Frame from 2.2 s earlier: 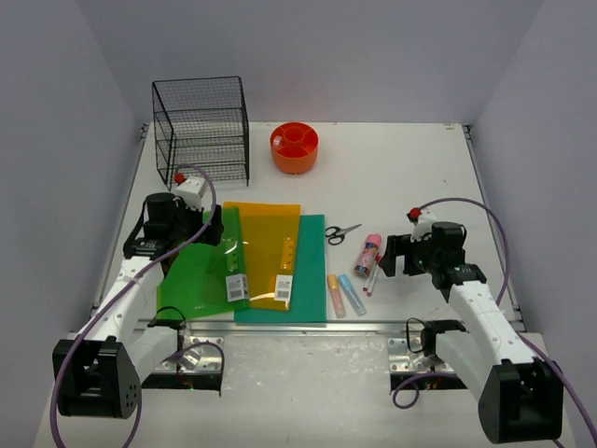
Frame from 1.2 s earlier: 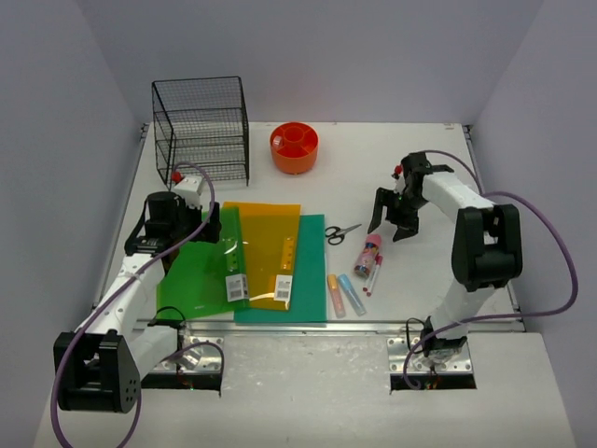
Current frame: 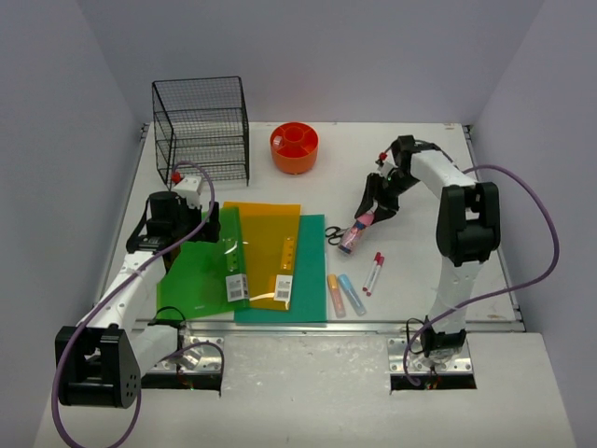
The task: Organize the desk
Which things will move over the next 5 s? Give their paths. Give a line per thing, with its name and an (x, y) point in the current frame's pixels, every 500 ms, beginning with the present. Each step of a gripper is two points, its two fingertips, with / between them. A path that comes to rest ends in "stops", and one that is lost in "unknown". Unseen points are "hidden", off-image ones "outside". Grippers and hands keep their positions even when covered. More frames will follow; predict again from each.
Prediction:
pink-capped tube of pens: (355, 232) (350, 196) (343, 160) (321, 127) (298, 114) (294, 118) (294, 126) (294, 133) stops
robot's right gripper: (358, 217)/(368, 222) (355, 171)/(365, 172) (342, 138)/(353, 134) (320, 117)/(331, 111) (291, 102)/(302, 95) (290, 108)/(300, 101) (290, 120)/(300, 113) (289, 123)/(301, 114) (292, 110)/(320, 96) (374, 220)/(392, 220) (362, 231)/(371, 229)

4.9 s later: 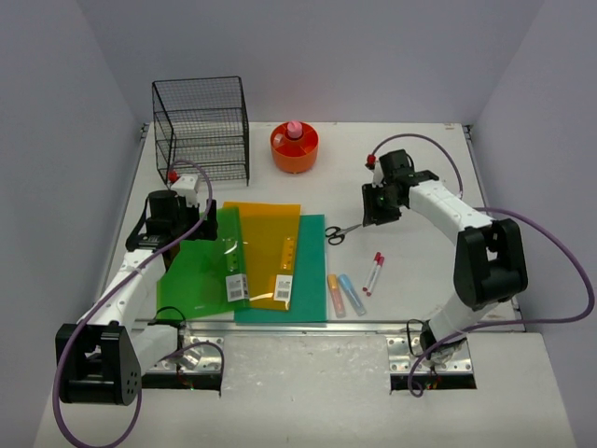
blue highlighter: (352, 294) (352, 294) (352, 294) (353, 292) (340, 249) (316, 181) (292, 124) (284, 135) (292, 153) (293, 148) (291, 138)
robot's left gripper: (183, 219)/(214, 224) (183, 219)/(214, 224) (183, 219)/(214, 224) (183, 220)/(214, 225) (184, 218)/(215, 224) (186, 216)/(216, 223) (191, 216)/(221, 222) (197, 220)/(225, 227) (195, 218)/(224, 224) (193, 218)/(222, 222) (190, 214)/(220, 217)
robot's right gripper: (364, 225)/(374, 224) (351, 271)/(365, 261) (346, 285)/(360, 276) (346, 283)/(351, 280) (331, 243)/(334, 241) (300, 118)/(303, 117) (290, 109)/(293, 107) (271, 111)/(274, 109) (287, 144)/(290, 143) (288, 132)/(290, 131) (286, 126)/(289, 124)

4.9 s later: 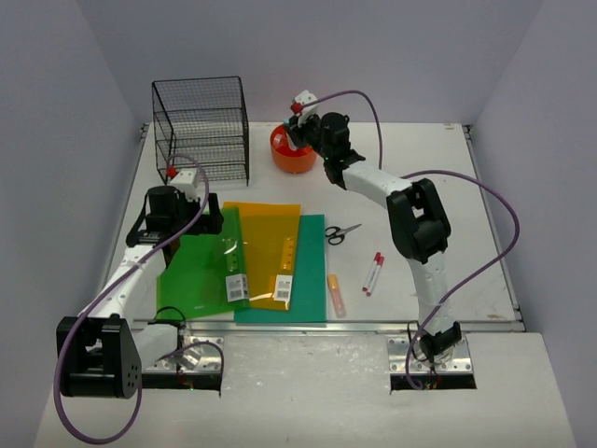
blue highlighter: (290, 136) (297, 148) stops
orange highlighter: (336, 295) (336, 295) (336, 295) (336, 295) (336, 295) (335, 276) (333, 241) (316, 174) (297, 138) (290, 131) (289, 143)
robot's left gripper: (190, 215)/(220, 218) (189, 211)/(219, 214) (185, 211)/(216, 214) (181, 210)/(213, 211) (177, 215)/(209, 215) (174, 215)/(207, 215) (176, 216)/(208, 215) (187, 199)/(218, 200) (185, 200)/(216, 199) stops
robot's right gripper: (286, 123)/(288, 121) (288, 152)/(304, 139) (340, 247)/(349, 243) (334, 291)/(348, 285) (331, 282)/(345, 276) (339, 281)/(344, 279) (336, 254)/(340, 252) (308, 136)/(313, 134) (292, 120)/(297, 118) (287, 113)/(291, 110) (284, 130)/(288, 127)

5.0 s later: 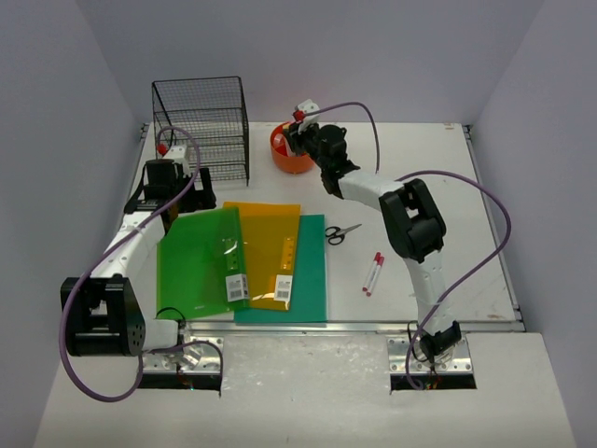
red-capped white marker: (371, 272) (371, 272) (371, 272) (371, 272) (372, 272) (378, 273) (367, 222) (358, 183) (339, 141) (321, 120) (311, 122)
red-capped white marker: (375, 276) (375, 276) (375, 276) (375, 276) (378, 279) (382, 275) (370, 224) (361, 185) (342, 143) (323, 122) (313, 124)
robot's left gripper: (182, 199)/(213, 198) (182, 199)/(213, 198) (178, 194)/(209, 195) (174, 194)/(206, 195) (167, 201)/(200, 201) (167, 202)/(200, 203) (169, 204)/(202, 205) (172, 199)/(205, 200) (174, 196)/(206, 196) stops
robot's right gripper: (284, 128)/(288, 126) (284, 152)/(303, 140) (348, 181)/(365, 177) (372, 268)/(390, 272) (367, 264)/(385, 269) (377, 276)/(382, 278) (366, 226)/(371, 227) (357, 182)/(362, 183) (339, 138)/(344, 138) (319, 115)/(323, 115) (311, 123)/(315, 123)

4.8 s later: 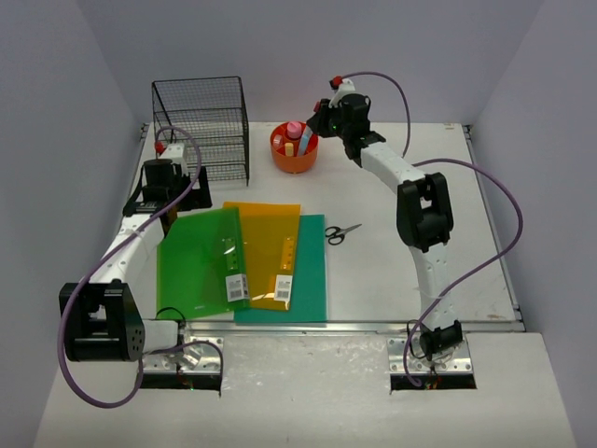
red-capped white marker: (311, 121) (312, 124) (308, 138) stops
red-capped white marker: (312, 123) (313, 126) (310, 141) (308, 146) stops
robot's right gripper: (311, 119)/(315, 119) (311, 123)/(315, 122) (303, 132)/(323, 128) (321, 156)/(327, 145) (332, 240)/(331, 238) (330, 238)/(330, 236) (330, 240)/(329, 235) (334, 247)/(332, 243) (336, 250)/(334, 246) (334, 247)/(332, 242) (333, 244)/(333, 244)

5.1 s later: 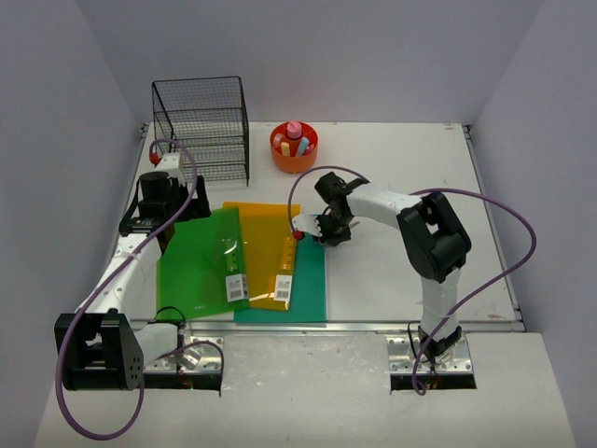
black-handled scissors: (339, 231) (324, 194) (301, 210) (294, 218) (293, 220) (295, 191) (273, 101) (276, 83) (285, 104) (287, 119) (287, 126)
robot's left gripper: (173, 204)/(205, 203) (186, 198)/(217, 201) (264, 183)/(270, 210) (286, 210)/(281, 233) (287, 219)/(287, 219) (292, 196)/(292, 196) (269, 81)/(269, 81) (273, 84)/(273, 84) (280, 104)/(280, 104) (280, 116)/(280, 116) (283, 118)/(284, 119)
robot's right gripper: (334, 244)/(334, 244) (321, 196)/(321, 196) (299, 218)/(299, 218) (294, 224)/(294, 224) (296, 225)/(296, 225) (316, 189)/(318, 167) (353, 146)/(366, 134) (355, 154)/(369, 142) (356, 157)/(370, 146) stops

